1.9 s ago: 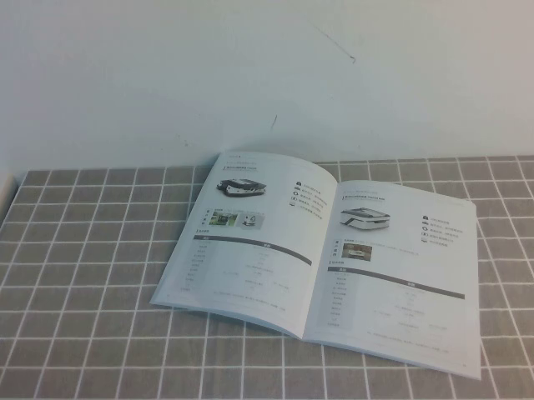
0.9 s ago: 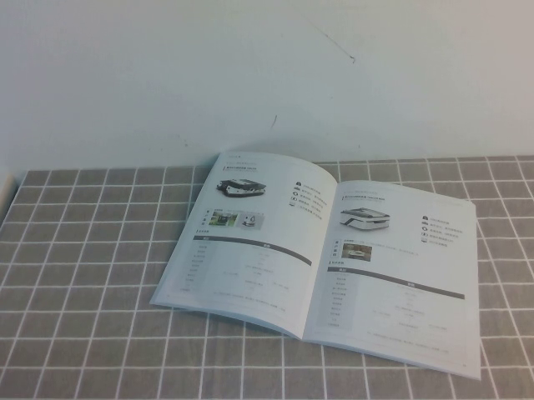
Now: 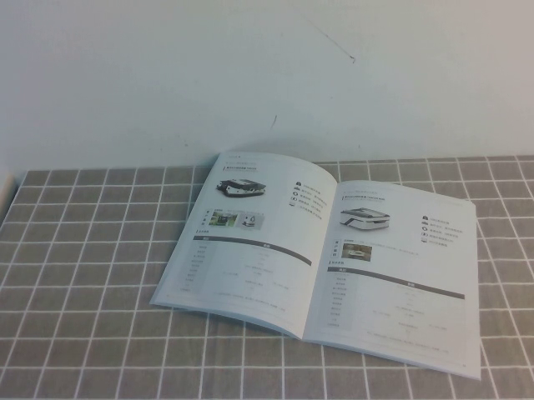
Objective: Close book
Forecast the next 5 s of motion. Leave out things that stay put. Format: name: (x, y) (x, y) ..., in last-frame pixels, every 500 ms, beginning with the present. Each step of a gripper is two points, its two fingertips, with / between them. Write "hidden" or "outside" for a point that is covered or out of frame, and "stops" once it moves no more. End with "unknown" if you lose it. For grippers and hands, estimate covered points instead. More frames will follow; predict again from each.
white robot catalog book: (324, 262) (324, 262) (324, 262) (324, 262) (324, 262) (324, 262) (324, 262) (326, 260) (335, 249) (361, 248) (394, 259)
left gripper: outside outside outside (3, 358)/(8, 374) (52, 288)/(54, 299) (123, 225)/(123, 233) (166, 200)/(164, 207) (192, 189)/(190, 196) (224, 182)/(221, 189) (281, 180)/(278, 187) (322, 158)/(318, 167)
right gripper: outside outside outside outside (468, 245)/(464, 237) (443, 254)/(438, 246) (426, 270)/(421, 263) (426, 270)/(421, 263) (426, 270)/(421, 263) (450, 252)/(444, 245) (465, 235)/(458, 228)

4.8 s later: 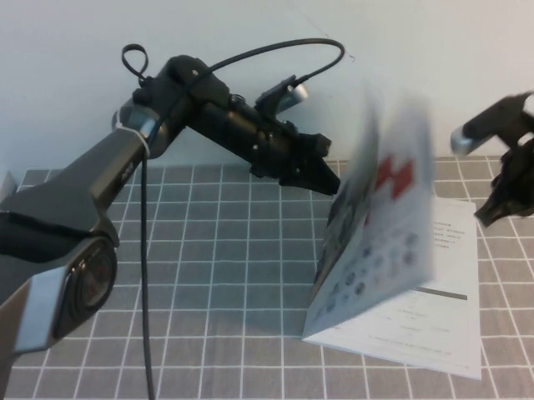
white robot catalog book: (393, 254) (395, 267) (398, 279) stops
left gripper: (339, 182)/(335, 191) (297, 121)/(292, 130) (255, 61)/(249, 69) outside outside outside (47, 218)/(55, 225) (86, 234)/(96, 240) (91, 258)/(101, 265) outside outside
right gripper: (486, 225)/(479, 217) (433, 251)/(428, 244) (381, 277)/(376, 271) (437, 248)/(432, 241) (531, 188)/(526, 181) outside outside outside outside outside outside

